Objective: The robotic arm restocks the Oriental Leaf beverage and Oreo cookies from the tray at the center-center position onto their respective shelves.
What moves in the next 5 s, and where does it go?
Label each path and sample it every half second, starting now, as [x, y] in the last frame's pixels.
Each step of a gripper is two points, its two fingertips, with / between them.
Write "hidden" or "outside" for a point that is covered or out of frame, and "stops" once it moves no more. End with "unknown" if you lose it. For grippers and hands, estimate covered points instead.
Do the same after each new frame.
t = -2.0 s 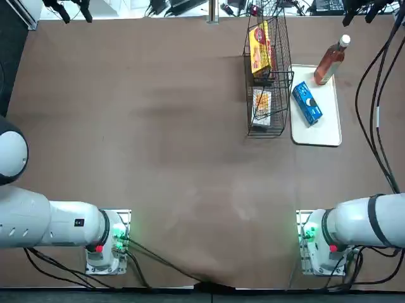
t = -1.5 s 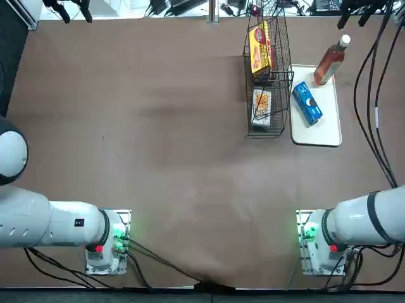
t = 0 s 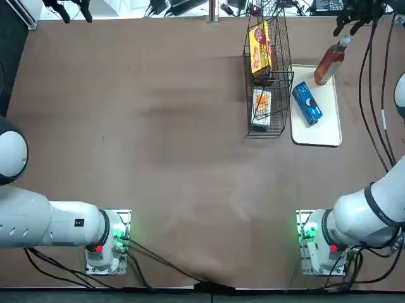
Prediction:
amber tea bottle with white cap: [331, 61] [331, 61] [331, 61] [331, 61] [331, 61] [331, 61] [331, 62] [332, 57] [334, 48] [330, 43] [327, 38]
right gripper: [335, 35]/[351, 35] [335, 40]/[352, 40] [336, 43]/[352, 44] [336, 45]/[351, 46] [335, 46]/[350, 47] [336, 47]/[349, 48] [337, 48]/[348, 49] [339, 41]/[351, 43] [343, 29]/[356, 32] [345, 22]/[355, 28] [346, 15]/[355, 25]

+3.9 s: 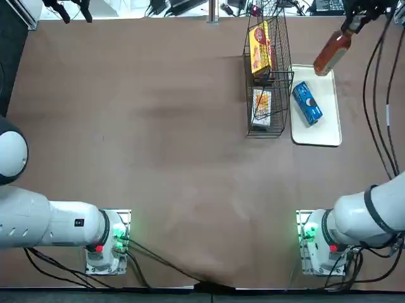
amber tea bottle with white cap: [335, 49] [331, 44] [327, 39] [321, 38] [309, 45] [297, 52] [288, 59] [285, 62] [281, 66] [277, 69] [275, 70]
right gripper: [343, 30]/[356, 33] [344, 23]/[355, 29] [346, 17]/[355, 25] [343, 14]/[351, 25] [332, 20]/[339, 34] [321, 28]/[328, 42] [311, 36]/[318, 50] [306, 41]/[313, 55] [299, 46]/[306, 60] [294, 49]/[302, 62] [292, 49]/[300, 64]

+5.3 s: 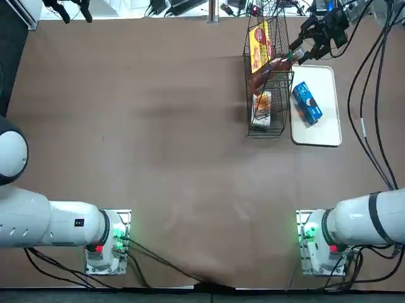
right gripper: [290, 49]/[299, 64] [294, 44]/[304, 62] [303, 41]/[313, 59] [308, 41]/[318, 59] [309, 57]/[320, 66] [309, 73]/[322, 74] [309, 86]/[321, 81] [306, 94]/[317, 88] [302, 100]/[313, 94] [299, 99]/[311, 95] [299, 99]/[310, 96]

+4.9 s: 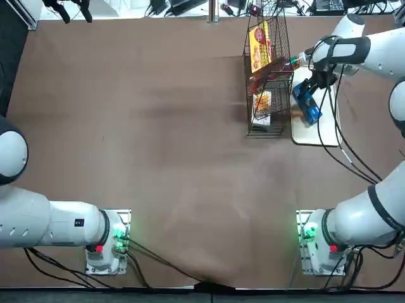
blue Oreo cookie box: [307, 103] [307, 103] [306, 103] [306, 104] [306, 103] [315, 89] [329, 69] [339, 39] [336, 17] [323, 7] [301, 12]
right gripper: [299, 99]/[310, 95] [299, 101]/[310, 97] [299, 103]/[311, 98] [299, 105]/[311, 100] [300, 103]/[311, 99] [309, 89]/[321, 84] [323, 68]/[335, 63] [333, 37]/[348, 31] [329, 9]/[348, 8] outside [290, 0]/[309, 3]

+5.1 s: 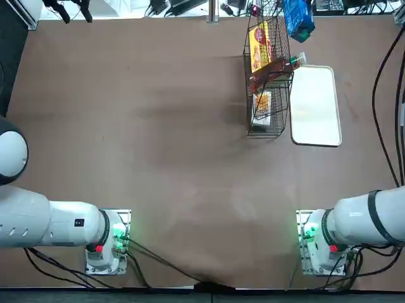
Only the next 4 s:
blue Oreo cookie box: [297, 13] [287, 19] [277, 25] [271, 29] stops
right gripper: [290, 0]/[309, 3] [282, 5]/[301, 11] [275, 9]/[294, 20] [276, 11]/[295, 22] [293, 4]/[313, 13] [315, 2]/[335, 8] [335, 8]/[357, 7] [343, 16]/[366, 12] [346, 23]/[369, 18]

